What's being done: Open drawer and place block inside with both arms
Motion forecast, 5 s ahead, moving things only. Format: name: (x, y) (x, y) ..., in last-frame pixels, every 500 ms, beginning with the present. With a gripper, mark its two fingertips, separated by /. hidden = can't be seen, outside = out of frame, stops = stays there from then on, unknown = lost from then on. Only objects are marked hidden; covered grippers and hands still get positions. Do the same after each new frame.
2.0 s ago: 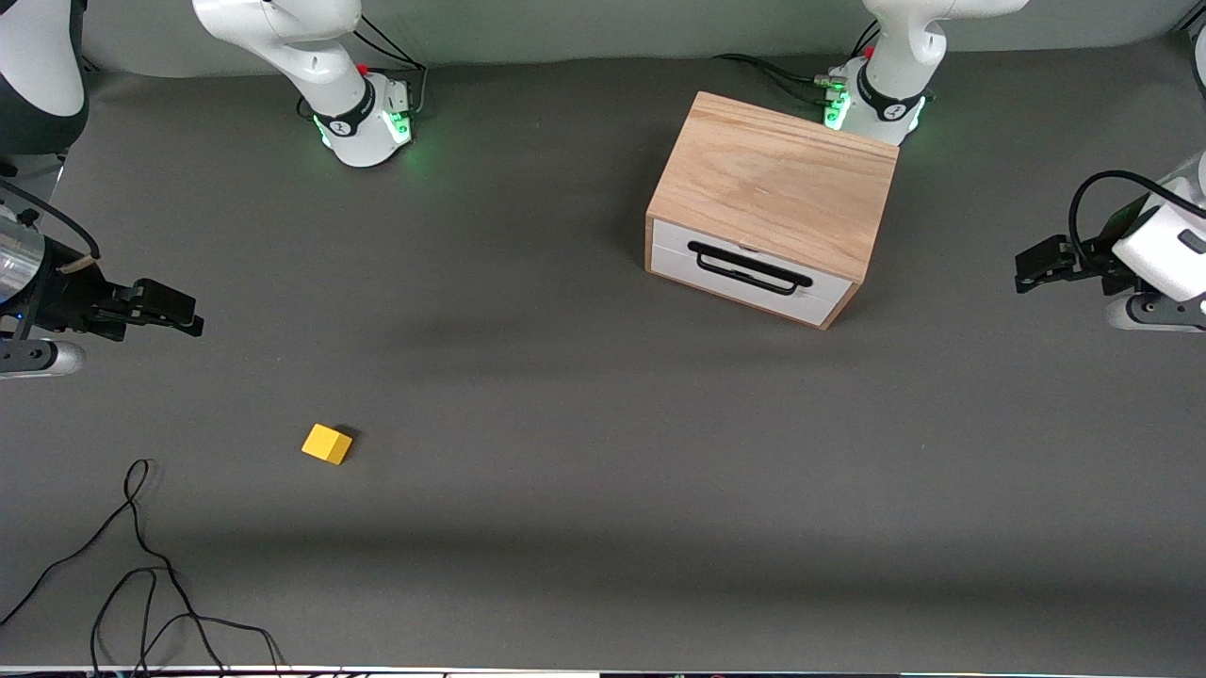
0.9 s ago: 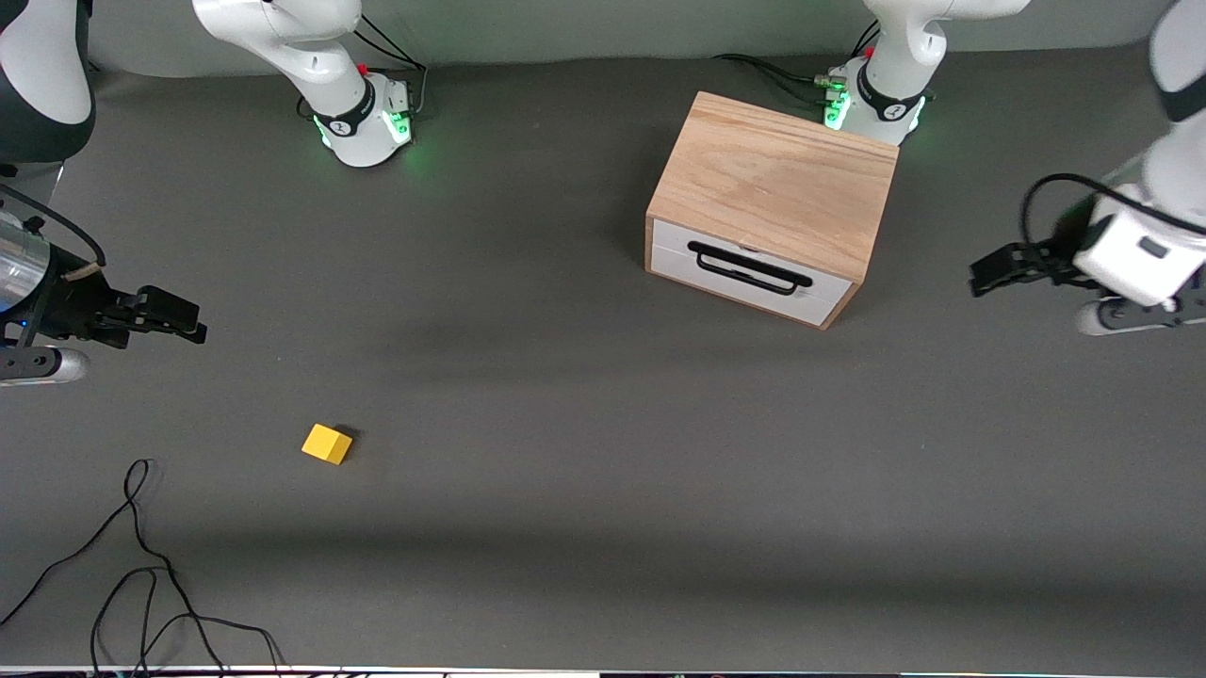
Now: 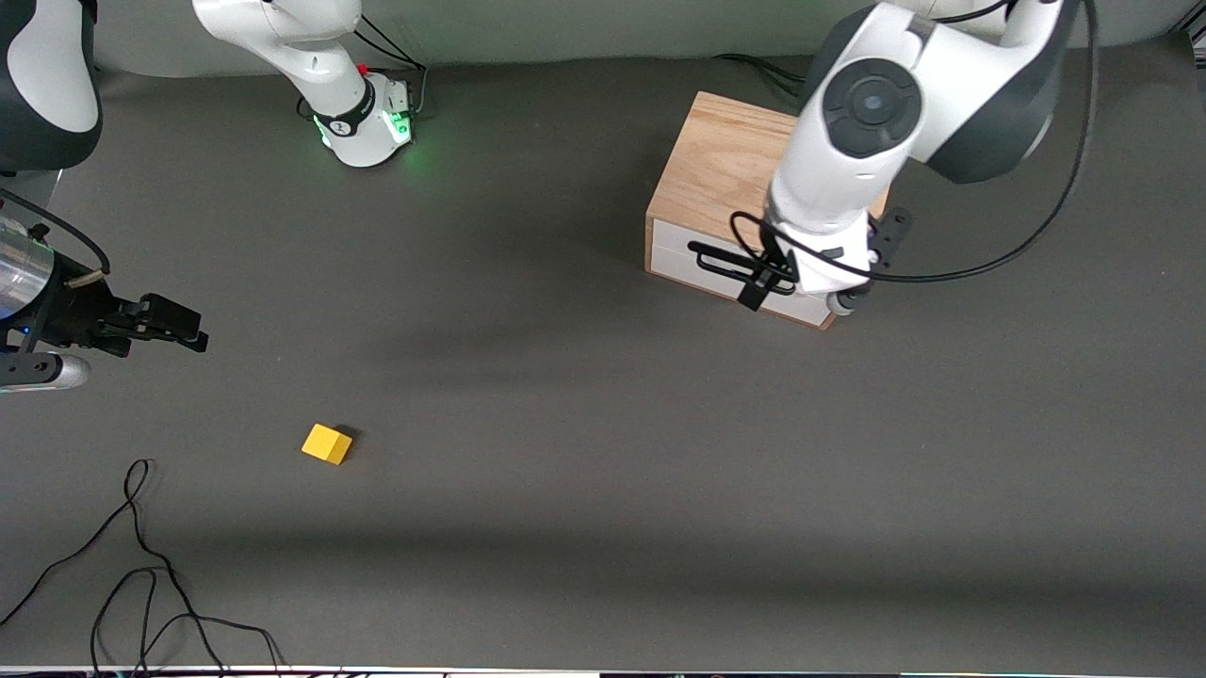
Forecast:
white-fronted wooden drawer: (757, 245) (757, 245) (757, 245) (757, 245) (757, 245) (757, 245) (757, 245) (756, 249) (746, 270) (739, 285) (736, 294)
robot's left gripper: (753, 296)/(788, 242) (737, 287)/(763, 229) (738, 308)/(761, 253) (732, 330)/(752, 278) (734, 326)/(754, 276) (730, 321)/(750, 272) (725, 325)/(745, 276) (719, 337)/(739, 288) (706, 368)/(727, 319) (699, 395)/(719, 345) (698, 398)/(719, 348)
robot's right gripper: (132, 349)/(202, 345) (136, 350)/(206, 346) (156, 349)/(223, 345) (159, 345)/(225, 341) (167, 345)/(234, 341) (178, 346)/(244, 341) (177, 348)/(242, 344) (175, 350)/(241, 346) (175, 355)/(240, 352) (178, 359)/(241, 356) (156, 350)/(221, 350)

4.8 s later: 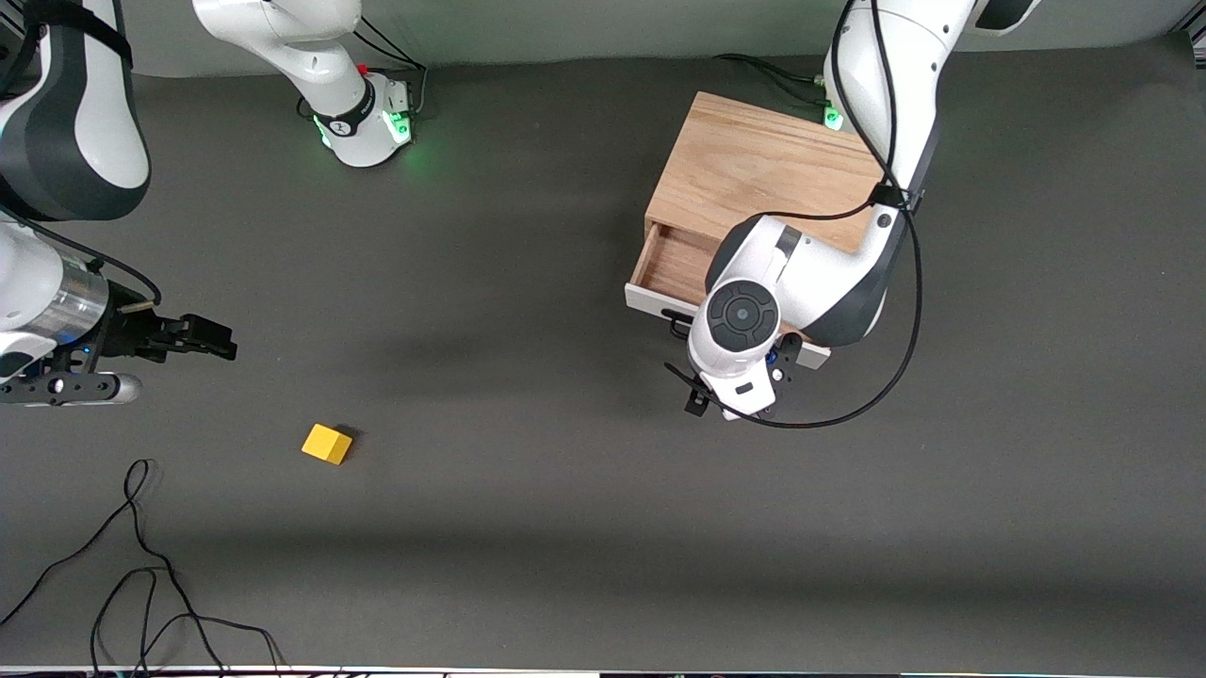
robot's left gripper: (699, 396)/(719, 346) (694, 411)/(715, 361) (681, 439)/(702, 388) (741, 462)/(769, 407) (889, 417)/(939, 368) (997, 352)/(1069, 326) (1027, 306)/(1107, 299) (1033, 301)/(1115, 297) (1033, 294)/(1116, 293) (1029, 288)/(1110, 288) (1024, 287)/(1105, 289)
robot's right gripper: (167, 355)/(231, 353) (149, 348)/(212, 348) (159, 355)/(223, 354) (171, 360)/(234, 358) (159, 347)/(224, 345) (183, 382)/(243, 382) (248, 423)/(300, 428) (285, 430)/(332, 437) (290, 440)/(335, 448) (302, 443)/(336, 451) (307, 449)/(332, 455)

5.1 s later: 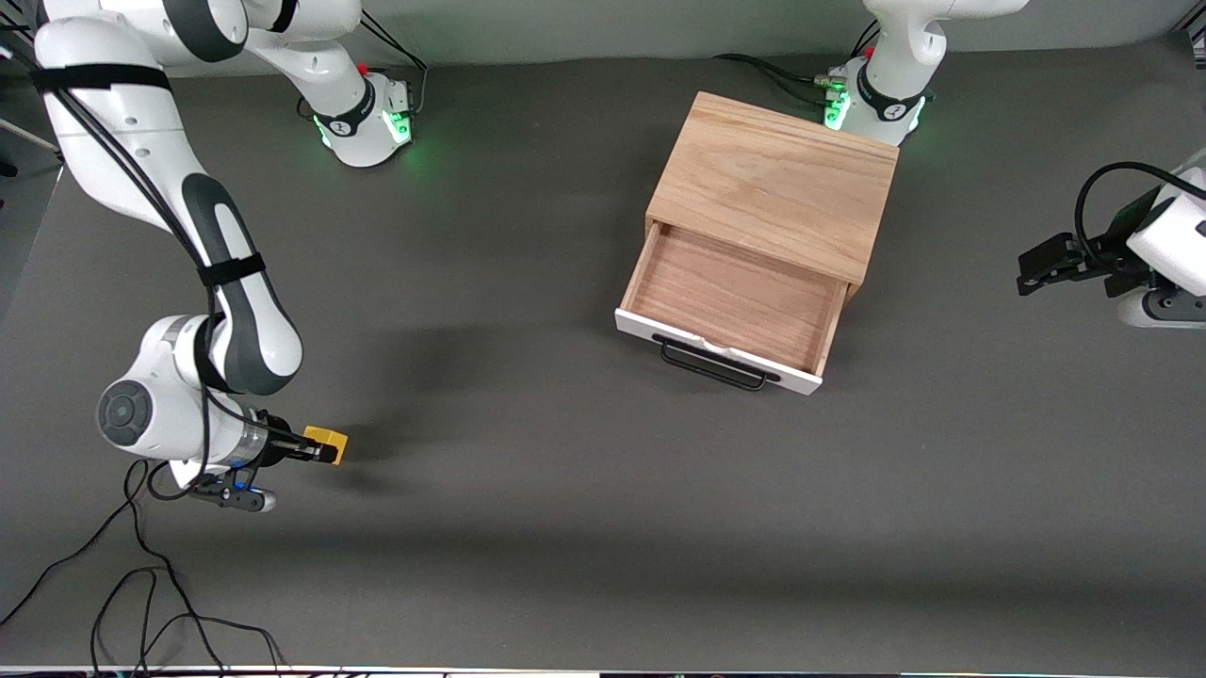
yellow block: (324, 446) (351, 385) (397, 330) (547, 308) (675, 291) (699, 296) stops
robot's right gripper: (306, 448)/(332, 453) (276, 404)/(311, 406) (374, 332)/(412, 333) (547, 286)/(587, 287) (661, 296)/(697, 297) (682, 298)/(714, 301) (682, 297)/(714, 301) (674, 295)/(730, 300) (616, 314)/(678, 325) (437, 361)/(504, 370) (297, 367)/(364, 379)

